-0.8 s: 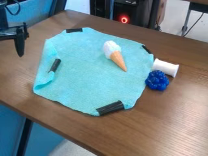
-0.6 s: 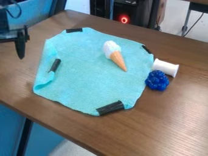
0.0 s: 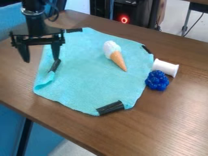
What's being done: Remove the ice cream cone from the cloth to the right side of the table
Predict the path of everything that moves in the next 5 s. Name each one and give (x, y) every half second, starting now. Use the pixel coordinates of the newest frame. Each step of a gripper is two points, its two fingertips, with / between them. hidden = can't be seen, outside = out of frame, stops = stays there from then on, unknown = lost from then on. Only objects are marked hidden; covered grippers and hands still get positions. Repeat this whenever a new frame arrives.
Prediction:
toy ice cream cone: (115, 55) (115, 55) (115, 55) (115, 55) (122, 54) (126, 52) (132, 44) (146, 51) (155, 76) (156, 103) (157, 111)
black robot gripper: (28, 63)/(56, 60) (63, 59)/(89, 55) (83, 55)/(108, 49) (101, 56)/(124, 49) (116, 62)/(135, 57) (123, 64)/(138, 61) (130, 59)/(141, 56) (140, 67)/(154, 65) (146, 92)/(163, 93) (146, 117)/(163, 122) (140, 126)/(162, 131)

